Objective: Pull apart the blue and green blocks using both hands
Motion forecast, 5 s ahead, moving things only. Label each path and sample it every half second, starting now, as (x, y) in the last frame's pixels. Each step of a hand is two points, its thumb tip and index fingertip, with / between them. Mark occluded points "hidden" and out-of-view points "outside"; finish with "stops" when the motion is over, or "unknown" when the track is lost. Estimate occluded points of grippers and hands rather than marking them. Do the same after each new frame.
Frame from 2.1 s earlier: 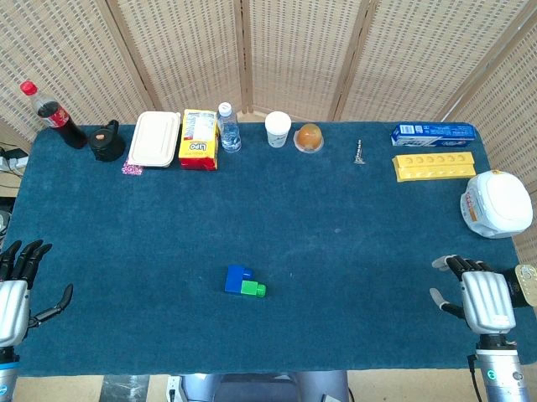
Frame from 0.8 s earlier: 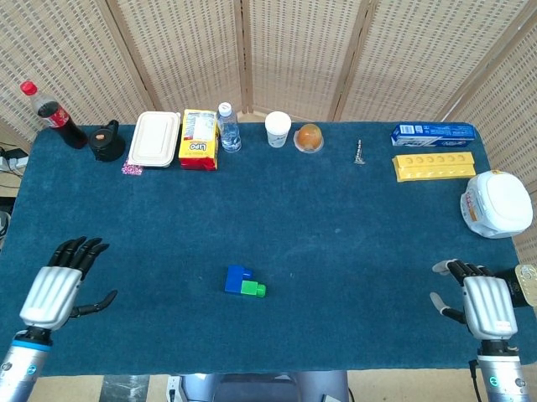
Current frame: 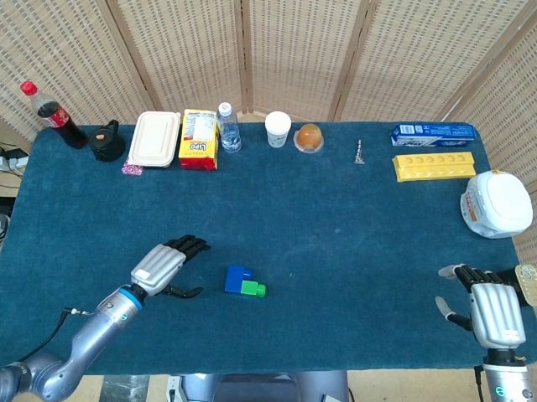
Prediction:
blue block: (237, 279) (237, 279) (237, 280) (242, 277) (251, 263) (265, 246) (284, 238) (297, 237) (304, 237) (310, 239) (315, 239)
green block: (253, 289) (253, 289) (253, 289) (257, 286) (267, 274) (280, 259) (299, 252) (311, 252) (319, 251) (325, 251) (331, 251)
left hand: (201, 289)/(210, 247) (221, 295)/(234, 260) (230, 296)/(243, 264) (234, 292)/(246, 263) (244, 278)/(256, 248) (257, 261)/(271, 231) (275, 252)/(290, 222) (288, 251)/(303, 222) (296, 251)/(310, 222) (302, 254)/(314, 223) (308, 254)/(319, 224)
right hand: (437, 298)/(440, 272) (446, 300)/(450, 275) (454, 302)/(459, 276) (459, 302)/(465, 276) (443, 297)/(447, 272) (398, 288)/(400, 261) (355, 279)/(356, 245) (341, 274)/(344, 235) (338, 267)/(341, 234) (338, 264)/(342, 234) (334, 262)/(338, 234)

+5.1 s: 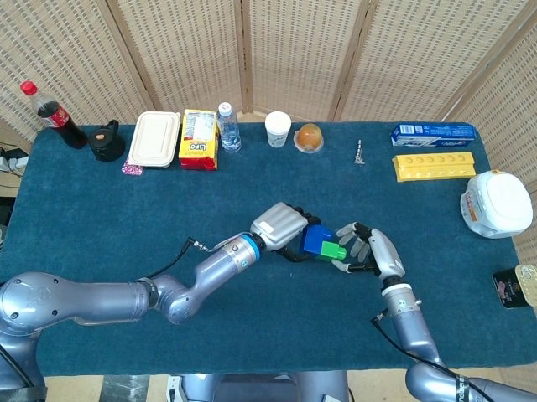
blue block: (316, 240) (318, 238) (320, 236) (321, 235) (321, 234) (319, 232) (305, 227) (283, 233) (280, 243) (279, 249) (275, 249)
green block: (332, 251) (334, 250) (337, 247) (339, 245) (340, 244) (345, 244) (349, 250) (335, 280) (307, 320) (300, 330) (300, 330)
left hand: (309, 255)/(320, 224) (311, 253)/(322, 222) (314, 251)/(324, 220) (315, 252)/(324, 219) (313, 251)/(323, 218) (310, 248)/(319, 215) (296, 243)/(305, 210) (274, 248)/(284, 216) (272, 257)/(281, 227) (272, 262)/(280, 232) (271, 261)/(275, 230)
right hand: (333, 261)/(337, 234) (331, 261)/(336, 234) (331, 260)/(337, 233) (332, 255)/(339, 234) (334, 254)/(346, 236) (341, 254)/(354, 238) (349, 261)/(362, 245) (349, 278)/(355, 258) (358, 272)/(361, 245) (366, 266)/(370, 239) (368, 265)/(372, 237)

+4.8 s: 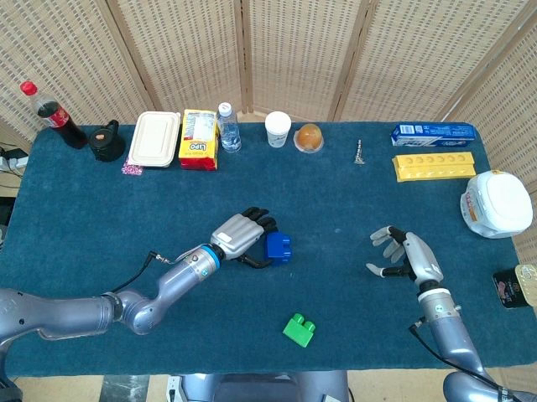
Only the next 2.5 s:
blue block: (278, 248) (269, 253) (260, 257) stops
left hand: (272, 260)/(278, 229) (272, 261)/(276, 228) (263, 256)/(269, 218) (223, 250)/(228, 208) (164, 256)/(158, 212) (127, 263)/(113, 218)
right hand: (368, 265)/(371, 237) (369, 265)/(373, 237) (369, 264)/(373, 236) (371, 261)/(375, 234) (387, 262)/(391, 234) (405, 264)/(411, 235)

